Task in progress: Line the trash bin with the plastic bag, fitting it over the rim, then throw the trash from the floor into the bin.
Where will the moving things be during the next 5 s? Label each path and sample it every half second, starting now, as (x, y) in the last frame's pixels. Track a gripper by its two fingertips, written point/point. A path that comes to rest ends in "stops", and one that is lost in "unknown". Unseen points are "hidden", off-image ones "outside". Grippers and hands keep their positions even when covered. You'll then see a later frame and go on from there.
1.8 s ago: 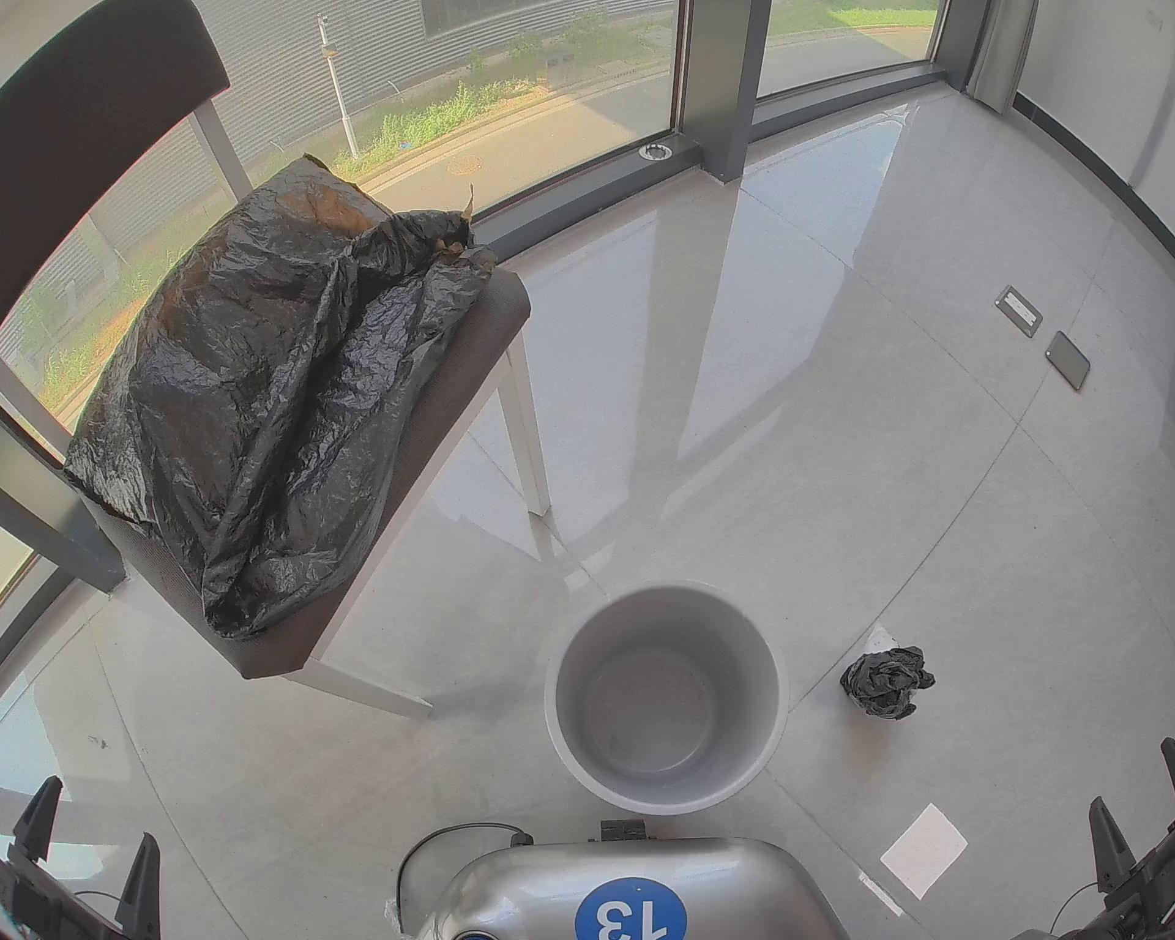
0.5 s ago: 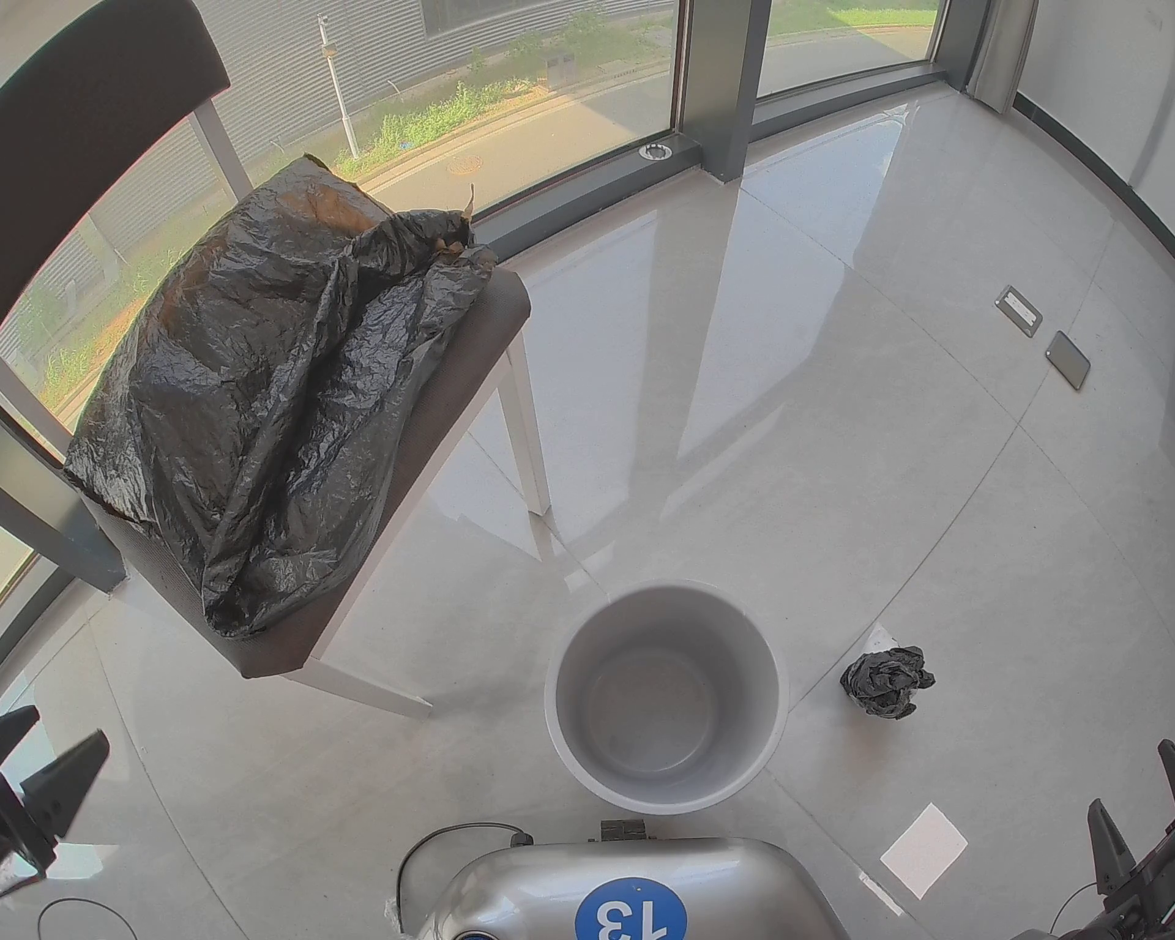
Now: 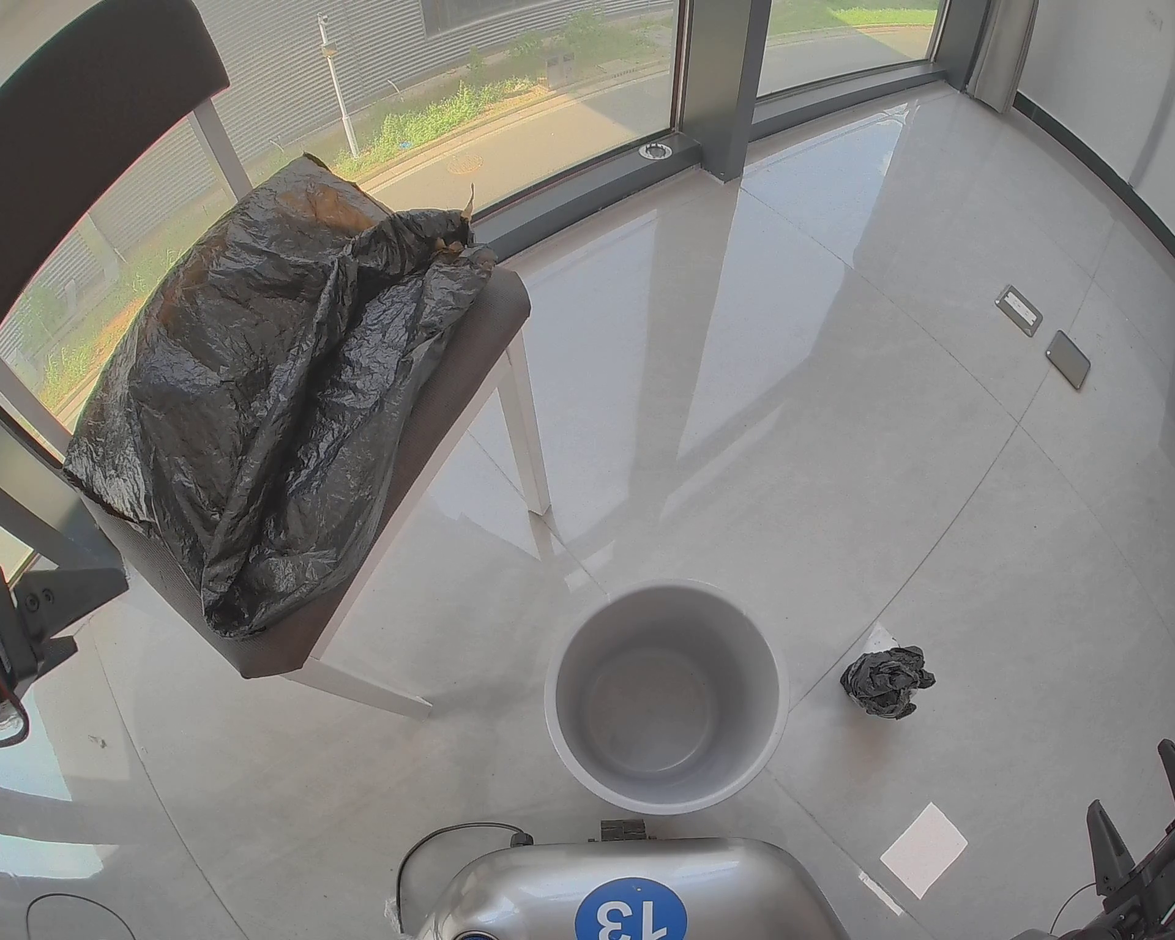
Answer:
black plastic bag: (275, 389) (275, 389) (275, 389) (278, 387) (279, 394) (279, 403) (283, 405) (287, 409) (292, 436) (298, 463) (302, 489)
robot's left gripper: (76, 646)/(128, 592) (171, 654)/(243, 586) (205, 614)/(284, 547) (212, 613)/(285, 550) (240, 613)/(244, 610) (203, 626)/(207, 623) (189, 570)/(193, 567) (181, 579)/(186, 580) (189, 557)/(195, 561) (181, 468)/(185, 474) (124, 339)/(122, 344)
robot's right gripper: (1100, 799)/(1163, 745) (1099, 799)/(1163, 744) (1099, 799)/(1164, 744) (1099, 799)/(1164, 744) (1099, 799)/(1164, 744) (1101, 797)/(1164, 744) (1100, 798)/(1164, 744) (1095, 806)/(1159, 745) (1105, 794)/(1151, 725) (1055, 701)/(1098, 644) (969, 615)/(1013, 574)

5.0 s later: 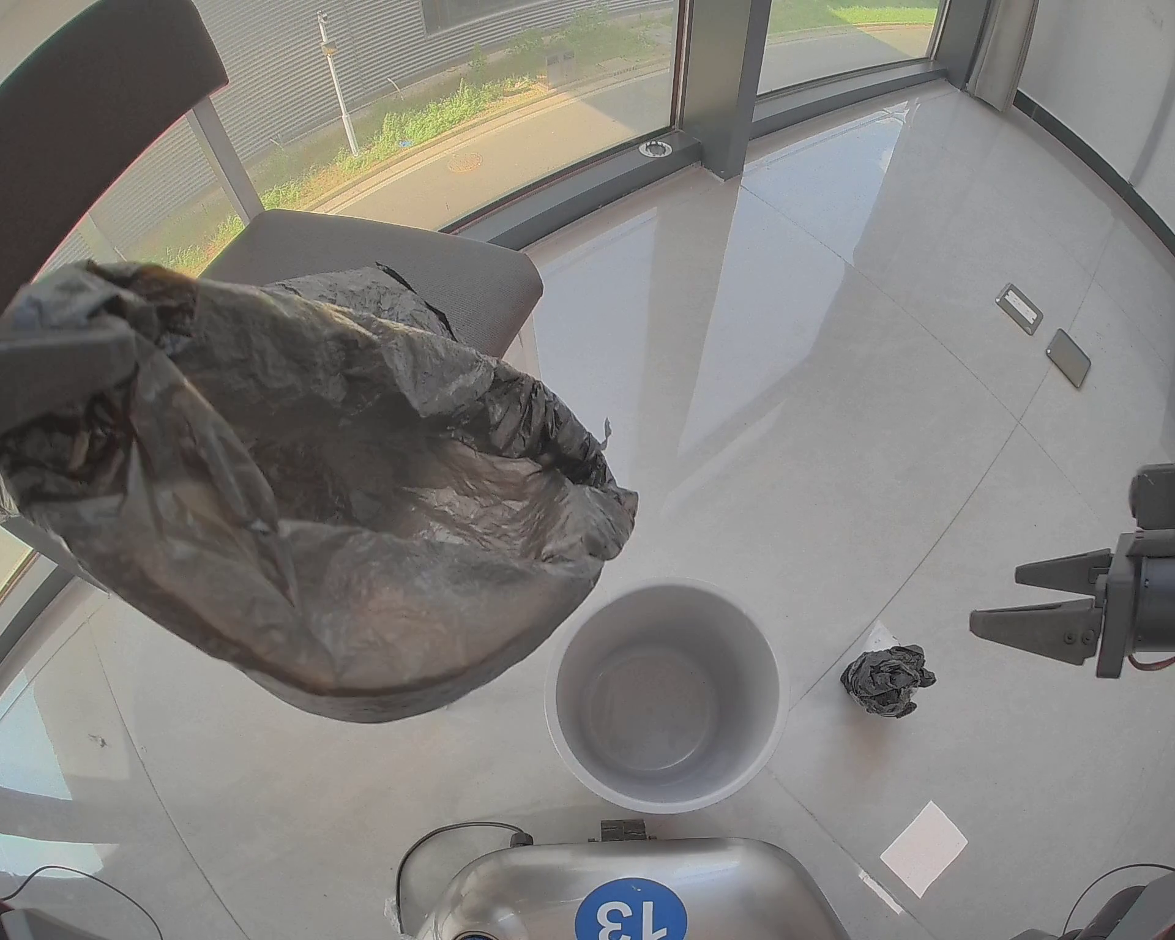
black plastic bag: (303, 488) (294, 494) (286, 500) (275, 491) (259, 481) (231, 521) (220, 525) (221, 522) (273, 482) (459, 459) (643, 624)
robot's left gripper: (131, 356)/(129, 362) (65, 140)/(56, 138) (33, 165)/(19, 165) (1, 158)/outside (10, 122)/outside outside (5, 165)/outside (8, 155)/outside (85, 54)/(79, 48) outside (925, 321)/(944, 324)
robot's right gripper: (975, 617)/(1019, 576) (881, 594)/(934, 553) (804, 451)/(867, 441) (661, 497)/(742, 479) (573, 491)/(665, 474) (478, 587)/(581, 554) (453, 606)/(556, 570) (493, 605)/(507, 600) (562, 595)/(566, 593) (855, 591)/(857, 589) (946, 772)/(948, 769)

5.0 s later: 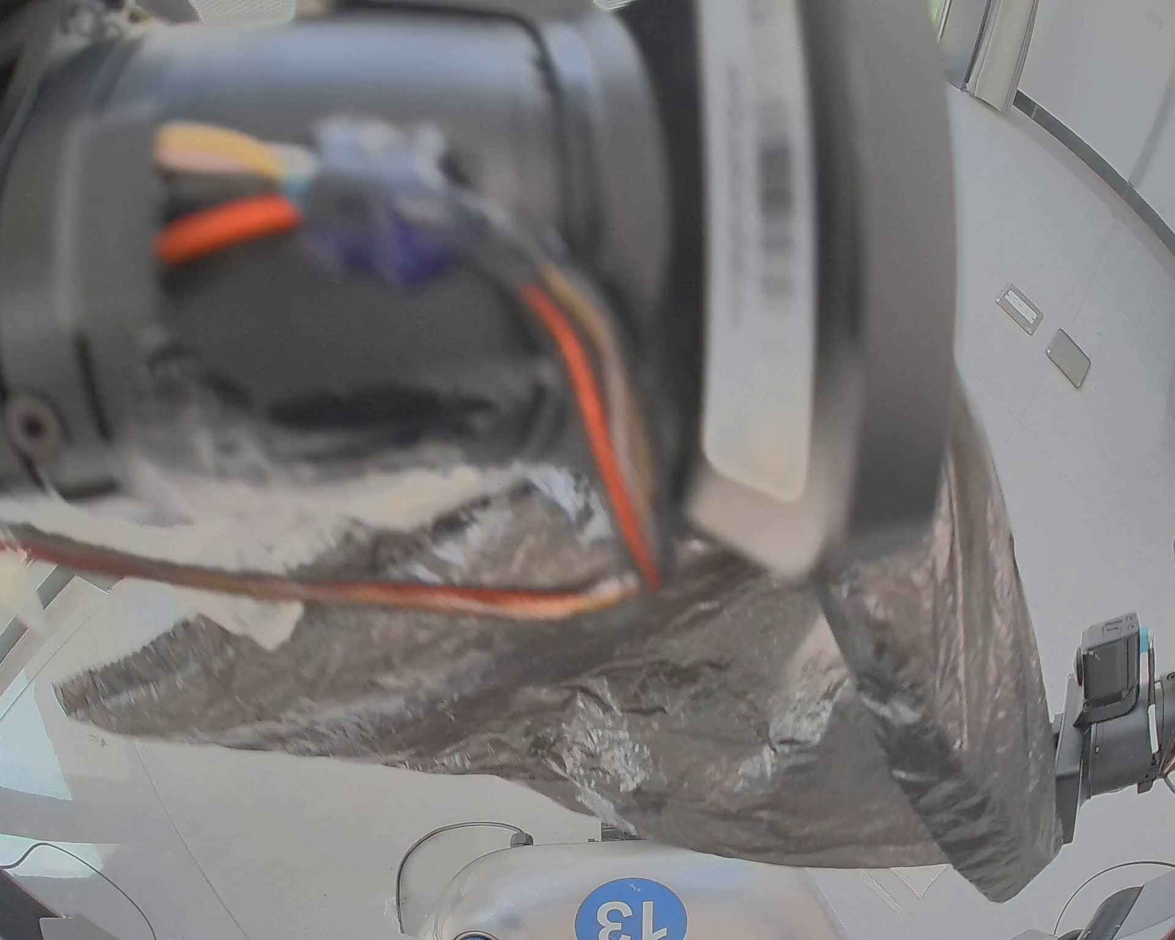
black plastic bag: (643, 624) (670, 725) (731, 676) (742, 673) (753, 670) (767, 659) (750, 659) (716, 641) (744, 633) (808, 661) (835, 672)
robot's left gripper: (925, 321)/(944, 324) (859, 481)/(872, 484) (820, 473)/(830, 475) (822, 457)/(830, 458) (827, 470)/(835, 471) (839, 468)/(846, 468) (795, 444)/(803, 445) (714, 440)/(723, 440) (717, 432)/(726, 432) (759, 504)/(767, 505) (792, 534)/(799, 534)
robot's right gripper: (946, 772)/(948, 769) (944, 769)/(946, 764) (948, 716)/(950, 713) (952, 713)/(954, 709) (980, 690)/(982, 686) (993, 681)/(995, 676) (998, 663)/(1001, 658) (1012, 595)/(1014, 591) (1026, 585)/(1028, 581) (1009, 658)/(1011, 654) (1014, 672)/(1016, 668)

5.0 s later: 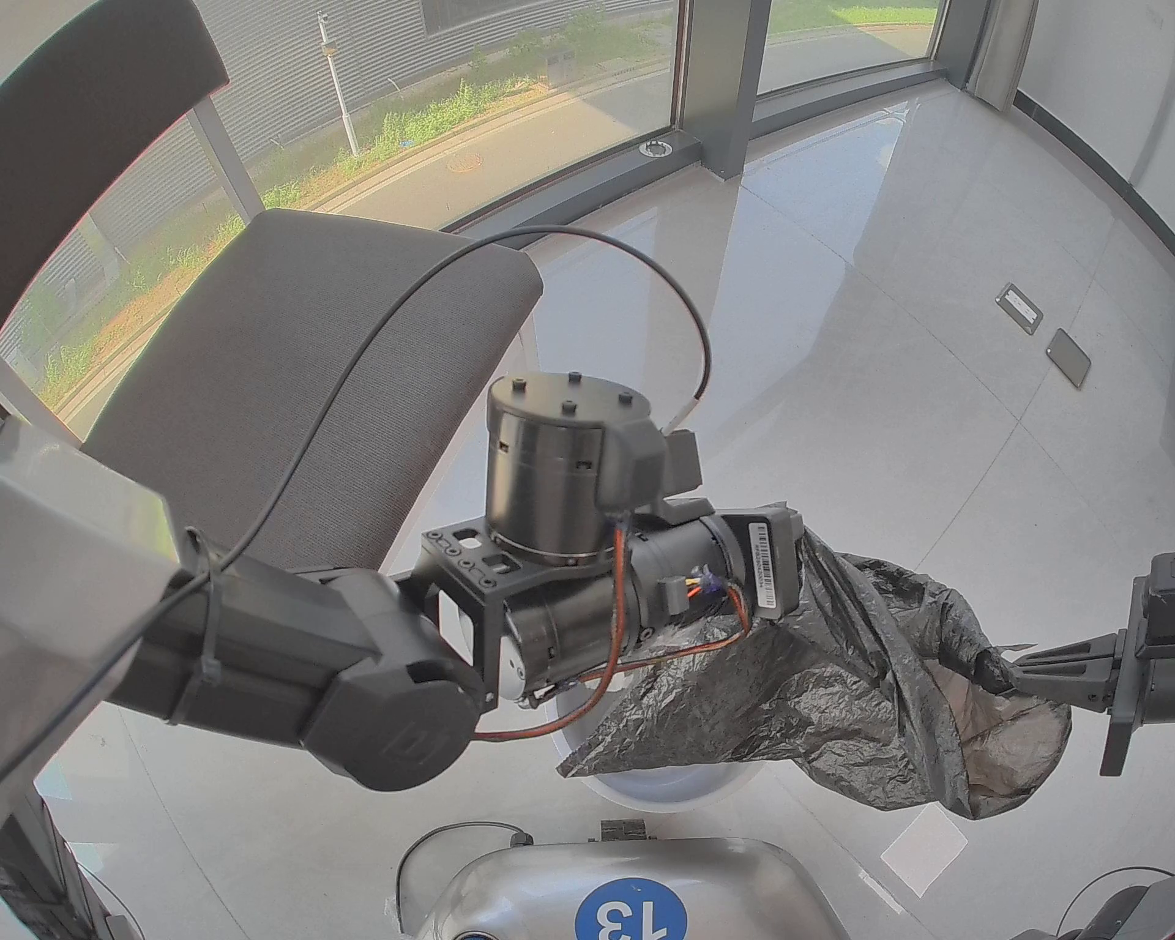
black plastic bag: (835, 672) (793, 646) (709, 621) (725, 635) (715, 646) (696, 661) (687, 668) (684, 666) (679, 664) stops
robot's left gripper: (792, 534)/(799, 534) (806, 524)/(813, 524) (762, 538)/(768, 538) (767, 602)/(773, 603) (682, 714)/(687, 715) (599, 765)/(605, 767) (593, 777)/(598, 779) (590, 762)/(595, 765) (585, 757)/(591, 760) (572, 756)/(577, 759) (570, 743)/(576, 746)
robot's right gripper: (1014, 672)/(1016, 668) (1046, 672)/(1047, 667) (1038, 691)/(1040, 685) (1047, 674)/(1049, 668) (1046, 675)/(1047, 669) (1040, 657)/(1042, 651) (984, 576)/(986, 573) (879, 600)/(917, 557) (812, 589)/(866, 539) (766, 585)/(820, 539) (751, 607)/(801, 559)

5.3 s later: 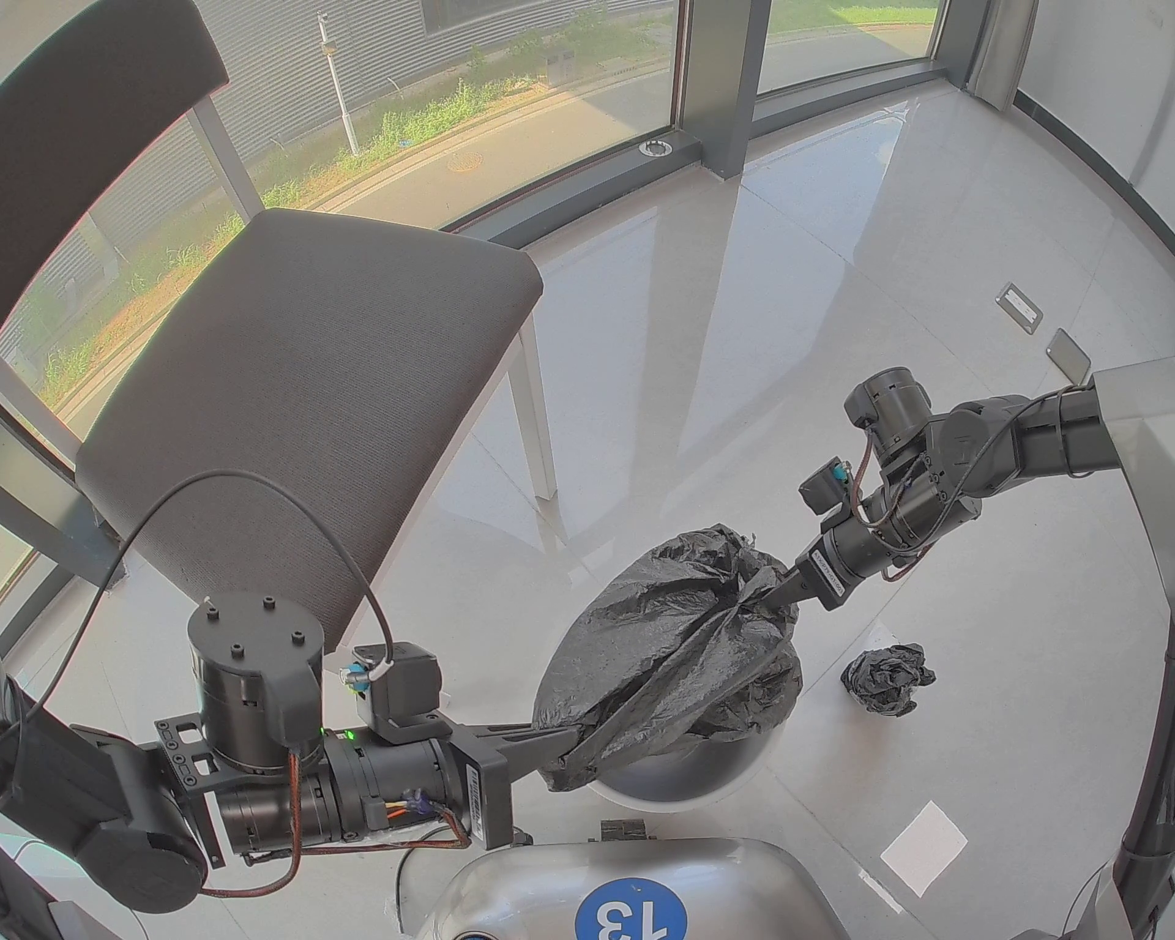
black plastic bag: (674, 655) (674, 654) (675, 652) (677, 649) (680, 647) (662, 647) (646, 668) (630, 701) (605, 716) (590, 716) (598, 699)
robot's left gripper: (570, 739)/(576, 742) (571, 738)/(576, 741) (572, 732)/(578, 735) (574, 727)/(579, 729) (573, 730)/(579, 733) (535, 736)/(541, 739) (506, 742)/(511, 745) (513, 711)/(519, 714) (498, 681)/(503, 684) (493, 662)/(498, 664) (498, 650)/(503, 652)
robot's right gripper: (767, 601)/(789, 579) (782, 590)/(784, 588) (757, 609)/(806, 558) (753, 614)/(792, 573) (773, 573)/(775, 571) (704, 546)/(707, 543) (718, 683)/(721, 678) (683, 730)/(685, 726) (606, 721)/(609, 718) (543, 735)/(546, 733) (591, 708)/(594, 706)

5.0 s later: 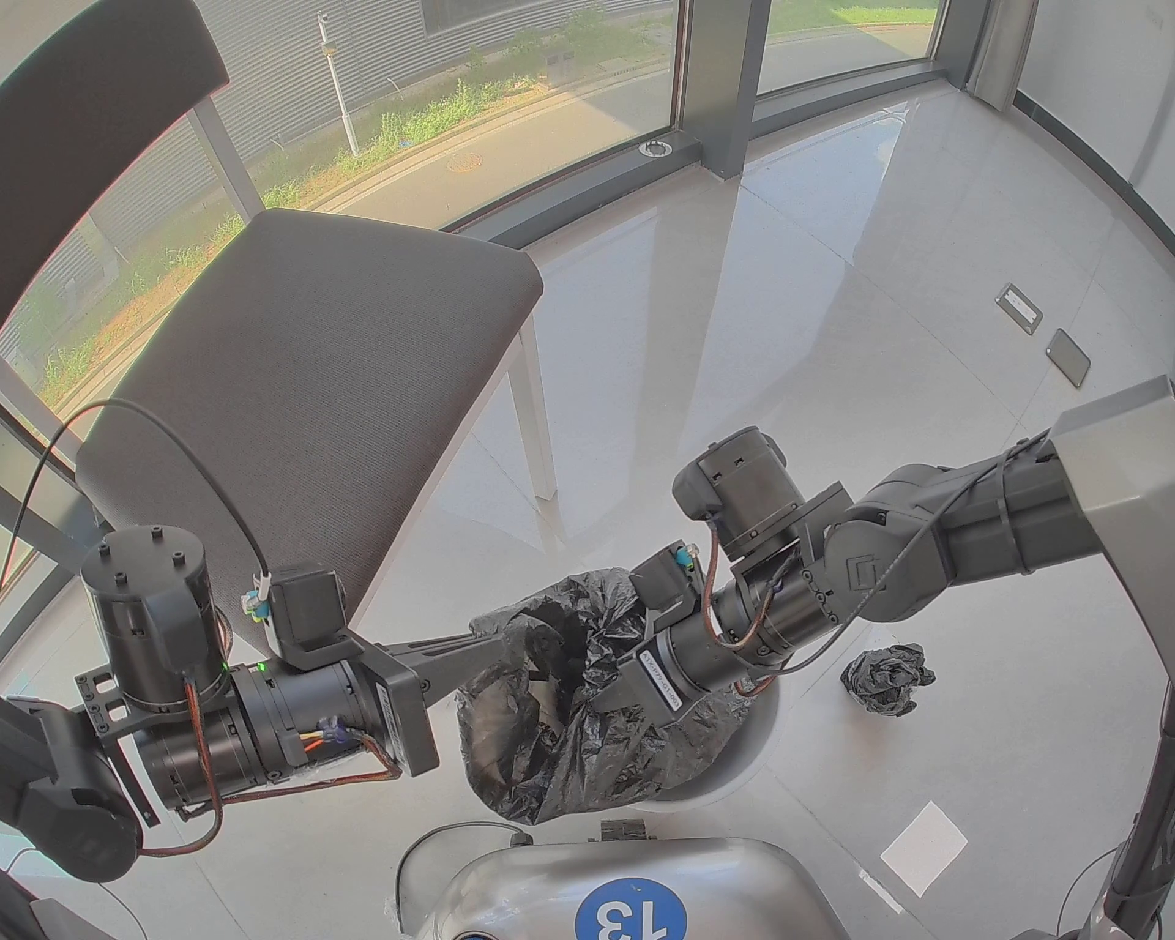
black plastic bag: (599, 698) (616, 680) (633, 663) (643, 653) (642, 652) (639, 652) (634, 652) (632, 652) (657, 652) (671, 664) (666, 684)
robot's left gripper: (499, 649)/(504, 651) (517, 641)/(523, 643) (537, 621)/(542, 623) (553, 601)/(558, 602) (552, 608)/(558, 610) (543, 598)/(548, 599) (534, 601)/(540, 602) (531, 606)/(537, 607) (533, 606)/(538, 607) (577, 617)/(583, 618) (537, 690)/(542, 692)
robot's right gripper: (595, 705)/(597, 702) (675, 673)/(677, 671) (813, 641)/(815, 639) (860, 651)/(862, 649) (774, 690)/(826, 636) (712, 685)/(768, 635) (686, 665)/(746, 624) (703, 664)/(726, 649) (759, 654)/(762, 652) (827, 648)/(829, 646) (798, 717)/(801, 715)

